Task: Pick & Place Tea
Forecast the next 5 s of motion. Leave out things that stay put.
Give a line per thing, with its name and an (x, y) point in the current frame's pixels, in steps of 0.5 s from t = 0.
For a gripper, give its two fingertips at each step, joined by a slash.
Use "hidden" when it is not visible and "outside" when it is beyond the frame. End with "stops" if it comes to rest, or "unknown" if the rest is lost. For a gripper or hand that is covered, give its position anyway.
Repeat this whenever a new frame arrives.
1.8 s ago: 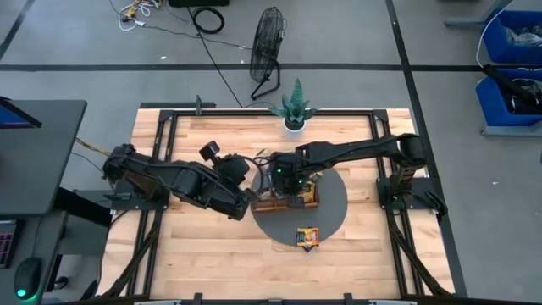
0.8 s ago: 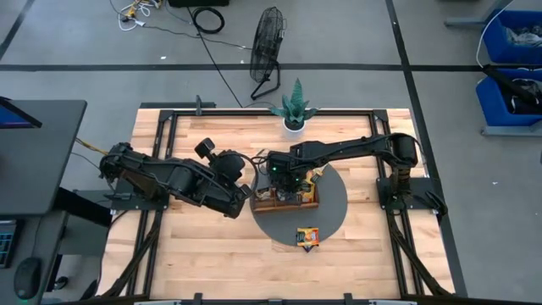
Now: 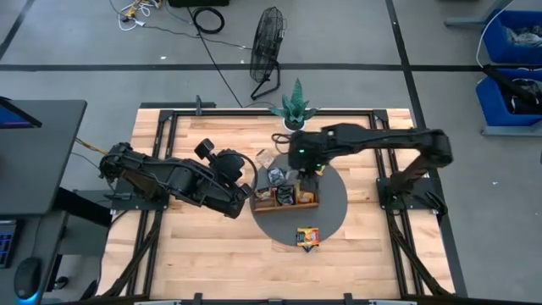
orange tea packet: (307, 236) (307, 236) (307, 236) (307, 236) (307, 236) (307, 236) (307, 236) (307, 236) (309, 240) (308, 237) (303, 219)
robot's left gripper: (239, 156)/(242, 158) (240, 157)/(243, 160) (243, 168)/(246, 170) (238, 183)/(241, 186) (235, 198)/(237, 201) (234, 195)/(236, 198) (235, 195)/(237, 197) (235, 194)/(237, 197) (236, 191)/(238, 194) (237, 192)/(239, 195) (246, 197)/(248, 200)
robot's right gripper: (297, 179)/(297, 170) (317, 179)/(320, 169) (324, 213)/(328, 204) (319, 237)/(325, 232) (315, 232)/(324, 232) (312, 227)/(322, 227) (310, 231)/(319, 230) (312, 232)/(319, 231) (315, 229)/(315, 229) (312, 226)/(312, 226) (309, 212)/(309, 212)

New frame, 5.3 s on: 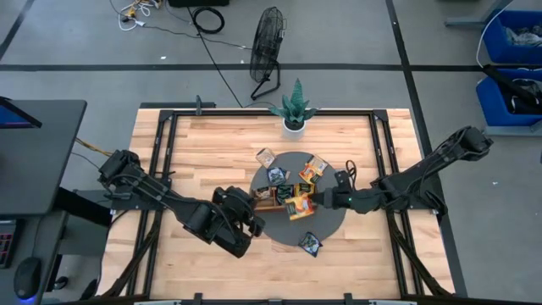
orange tea packet: (300, 207) (296, 200) (298, 198) (298, 191) (297, 183) (297, 180) (297, 195) (295, 218) (284, 205) (274, 199) (269, 198)
robot's left gripper: (255, 199)/(257, 201) (276, 202)/(280, 204) (278, 199)/(290, 205) (286, 195)/(297, 200) (289, 189)/(296, 192) (294, 188)/(295, 188) (294, 203)/(295, 203) (286, 220)/(286, 220) (274, 203)/(274, 203) (262, 200)/(262, 200) (258, 198)/(258, 198)
robot's right gripper: (308, 196)/(308, 196) (305, 189)/(305, 189) (308, 186)/(308, 186) (309, 181)/(309, 181) (309, 174)/(309, 174) (309, 171)/(309, 171) (307, 178)/(307, 177) (313, 196)/(313, 187) (304, 188)/(305, 178) (279, 188)/(279, 178) (266, 194)/(267, 185)

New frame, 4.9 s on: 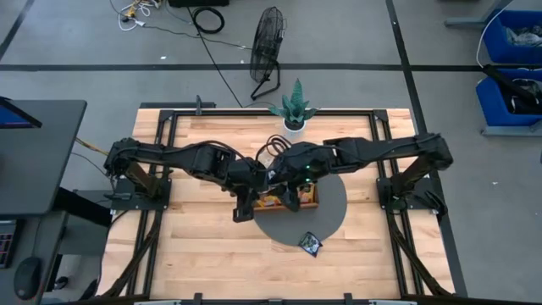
orange tea packet: (269, 198) (268, 198) (271, 193) (279, 184) (292, 185) (300, 188) (302, 190) stops
robot's left gripper: (258, 199)/(258, 199) (257, 197)/(257, 197) (257, 195)/(257, 196) (254, 186)/(254, 190) (254, 176)/(255, 183) (261, 175)/(263, 182) (264, 174)/(266, 182) (264, 174)/(267, 181) (264, 174)/(267, 181) (264, 174)/(267, 181) (261, 170)/(264, 177)
robot's right gripper: (268, 194)/(268, 184) (265, 195)/(266, 185) (266, 191)/(266, 190) (274, 182)/(274, 182) (297, 178)/(297, 178) (311, 186)/(311, 186) (313, 186)/(313, 186) (311, 187)/(311, 187) (309, 192)/(309, 192) (308, 192)/(308, 189) (305, 192)/(305, 182)

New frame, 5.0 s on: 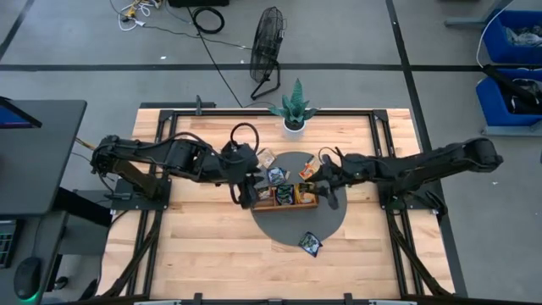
robot's left gripper: (261, 170)/(264, 177) (252, 164)/(255, 171) (250, 163)/(253, 171) stops
robot's right gripper: (305, 192)/(305, 182) (322, 220)/(323, 213) (321, 248)/(322, 242) (313, 258)/(315, 251) (306, 266)/(308, 258) (312, 253)/(311, 239) (313, 249)/(314, 233) (313, 254)/(316, 239) (315, 249)/(318, 233) (315, 249)/(318, 233) (316, 245)/(317, 238)

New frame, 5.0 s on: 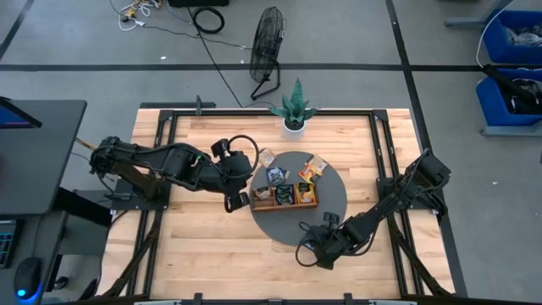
dark blue tea packet: (311, 242) (305, 230) (295, 211) (280, 183) (273, 173) stops
robot's left gripper: (249, 167)/(252, 175) (249, 167)/(252, 174) (260, 166)/(263, 173) (263, 164)/(270, 178) (266, 160)/(275, 177) (267, 161)/(274, 175) (270, 168)/(271, 169) stops
robot's right gripper: (316, 245)/(317, 238) (316, 241)/(316, 241) (299, 205)/(299, 205) (287, 174)/(287, 174) (281, 170)/(281, 170) (276, 170)/(276, 170) (276, 172)/(276, 171) (274, 180)/(278, 172) (284, 176)/(290, 158) (274, 174)/(275, 157) (267, 172)/(268, 161)

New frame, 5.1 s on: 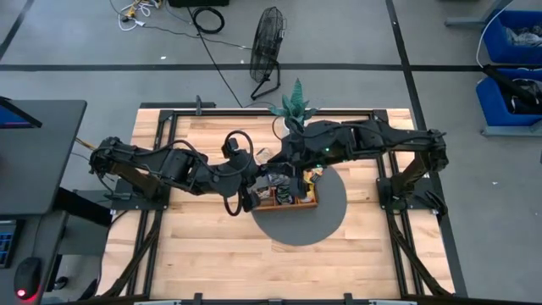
dark blue tea packet: (274, 169) (273, 171) (271, 175) (269, 194) (275, 196) (284, 195) stops
robot's left gripper: (267, 168)/(267, 169) (263, 171)/(265, 174) (245, 175)/(249, 183) (243, 175)/(248, 184) (243, 175)/(248, 183) (244, 169)/(249, 176) stops
robot's right gripper: (268, 170)/(268, 163) (268, 164)/(268, 164) (269, 170)/(269, 170) (272, 200)/(272, 200) (276, 196)/(276, 196) (281, 193)/(281, 193) (283, 193)/(283, 193) (284, 195)/(284, 195) (285, 198)/(285, 194) (283, 197)/(284, 185) (321, 160)/(329, 153)

